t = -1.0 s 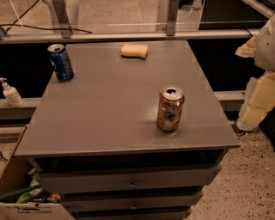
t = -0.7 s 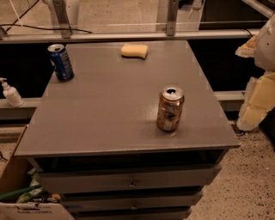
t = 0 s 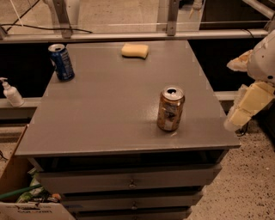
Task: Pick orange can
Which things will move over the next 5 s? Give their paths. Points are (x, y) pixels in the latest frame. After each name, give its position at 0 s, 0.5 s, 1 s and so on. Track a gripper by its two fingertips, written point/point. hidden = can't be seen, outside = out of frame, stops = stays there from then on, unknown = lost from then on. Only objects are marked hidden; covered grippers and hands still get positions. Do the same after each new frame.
orange can: (170, 109) (170, 109) (170, 109) (170, 109) (170, 109) (170, 109) (170, 109) (170, 109) (169, 109) (169, 108) (170, 99)
robot gripper: (228, 65)/(227, 127) (221, 78)/(220, 133) (213, 85)/(214, 138) (209, 82)/(210, 136) (209, 82)/(210, 136) (200, 83)/(196, 137) (187, 89)/(181, 140) (175, 91)/(167, 135) (167, 99)/(157, 122) (166, 99)/(157, 117) (168, 90)/(158, 106)

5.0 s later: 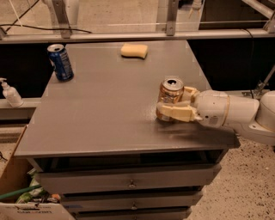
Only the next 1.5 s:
orange can: (170, 99) (179, 82) (186, 63) (190, 50)
robot gripper: (168, 90)/(158, 106) (176, 73)/(166, 88) (183, 56)/(173, 68) (188, 44)/(177, 55)

